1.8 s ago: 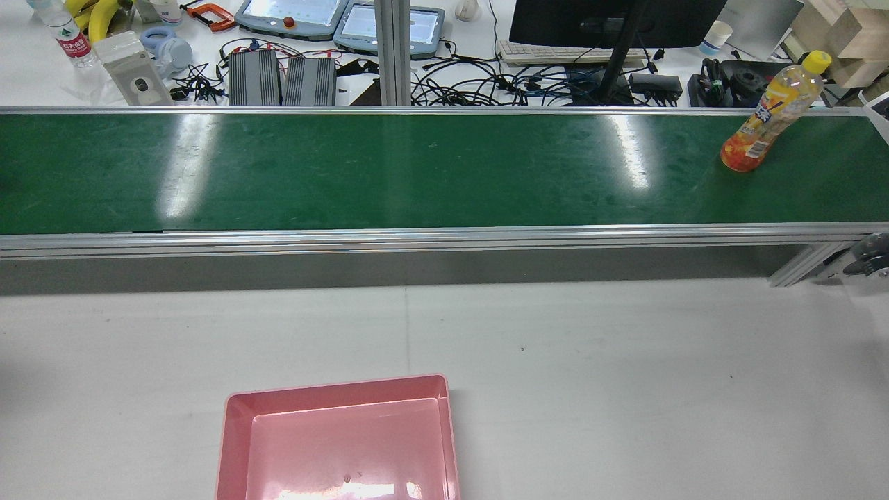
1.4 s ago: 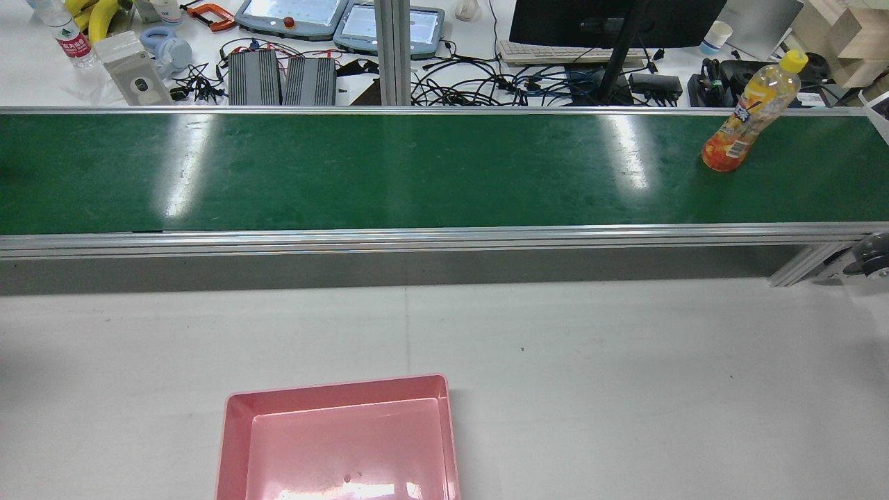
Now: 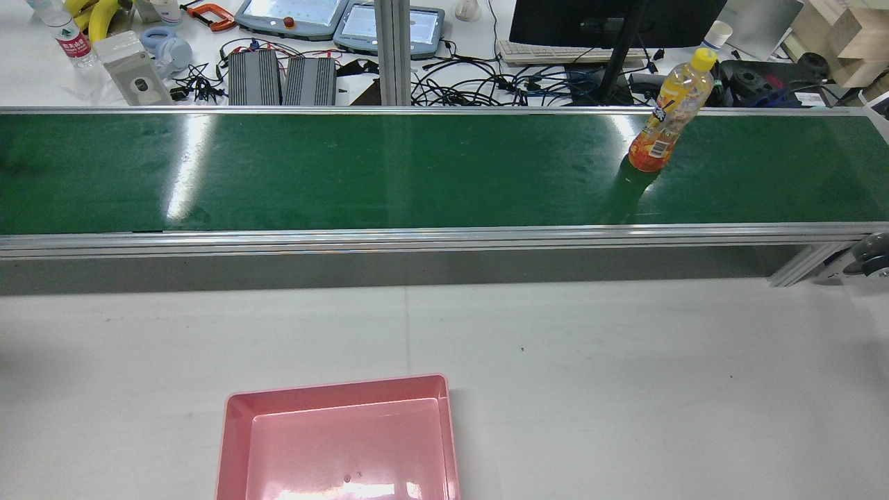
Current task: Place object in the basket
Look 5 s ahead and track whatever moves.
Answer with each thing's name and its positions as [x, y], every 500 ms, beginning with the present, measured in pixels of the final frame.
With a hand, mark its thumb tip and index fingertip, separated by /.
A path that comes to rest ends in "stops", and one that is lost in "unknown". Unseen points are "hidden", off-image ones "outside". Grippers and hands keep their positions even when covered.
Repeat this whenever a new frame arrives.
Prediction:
yellow-capped orange drink bottle: [671, 114] [645, 113] [619, 113] [591, 112] [555, 112] [531, 111] [503, 111] [467, 110] [431, 110] [403, 110] [381, 110]
robot's left hand: outside outside outside outside outside outside outside outside outside [55, 31] [89, 37]

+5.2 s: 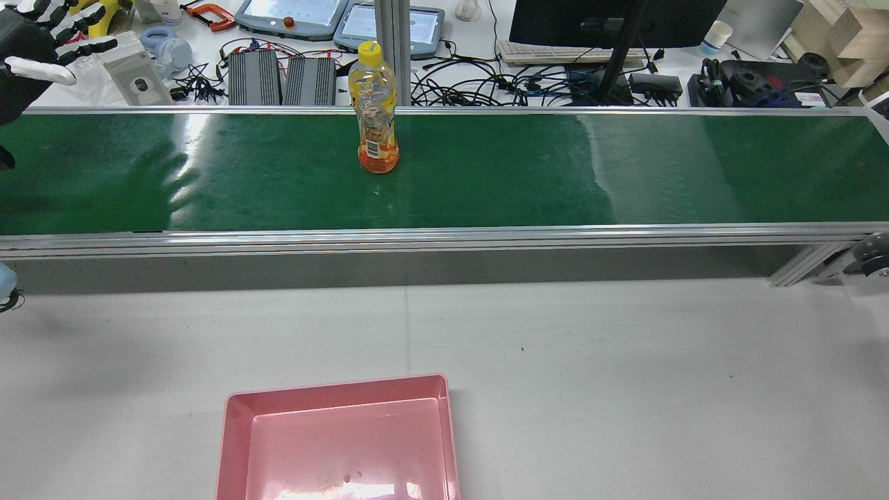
yellow-capped orange drink bottle: [374, 110] [343, 109] [313, 109] [282, 108] [252, 108] [220, 108] [183, 107] [155, 107] [139, 109] [142, 99] [193, 164]
five-fingered robot hand: [74, 79]/[56, 0] [91, 95]/[82, 0] [109, 111]/[109, 0] [119, 119]/[122, 0] [123, 122]/[126, 1] [131, 131]/[144, 18] [139, 128]/[155, 15] [146, 120]/[163, 15] [157, 106]/[175, 78] [163, 93]/[179, 80] [213, 166]/[230, 154]

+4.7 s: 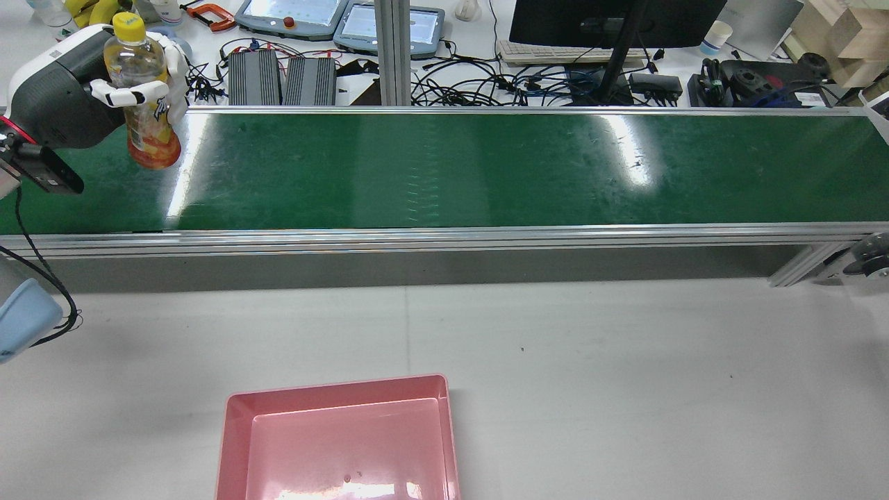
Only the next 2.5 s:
yellow-capped orange drink bottle: [143, 94] [218, 199] [293, 303] [350, 389] [363, 430] [375, 472]
five-fingered robot hand: [165, 89]/[181, 78] [237, 205]/[255, 192] [309, 320]/[329, 307] [359, 412]/[392, 386] [356, 449]/[429, 381] [354, 485]/[466, 377]

